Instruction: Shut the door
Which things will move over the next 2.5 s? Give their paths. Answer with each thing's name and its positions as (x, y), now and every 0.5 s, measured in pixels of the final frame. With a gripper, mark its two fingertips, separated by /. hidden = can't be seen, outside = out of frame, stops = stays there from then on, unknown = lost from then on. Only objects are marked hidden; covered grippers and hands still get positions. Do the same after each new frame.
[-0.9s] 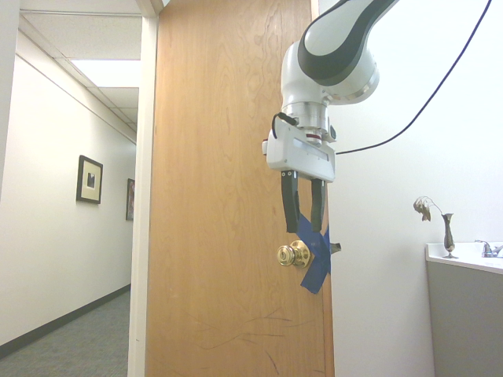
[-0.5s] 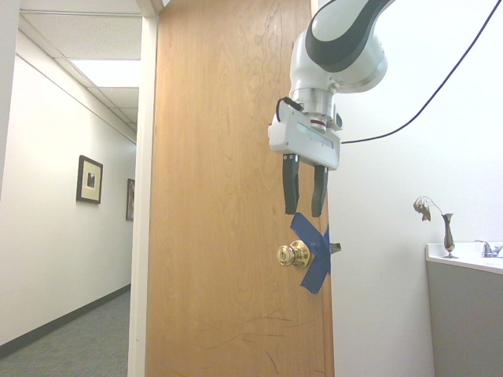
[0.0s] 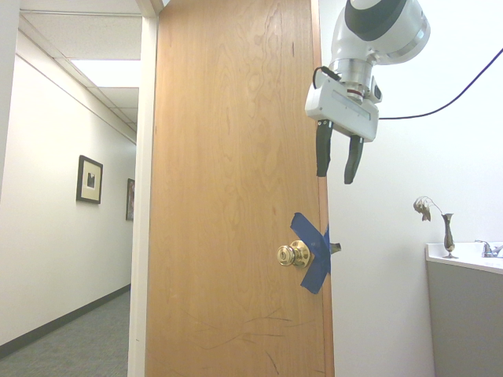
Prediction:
wooden door: (239, 191) (239, 191) (239, 191) (231, 191) (177, 191) (92, 191)
robot gripper: (321, 176)/(348, 183) (335, 181)/(364, 188) (348, 186)/(380, 193) (316, 195)/(346, 203) (211, 196)/(241, 205) (160, 197)/(193, 204)

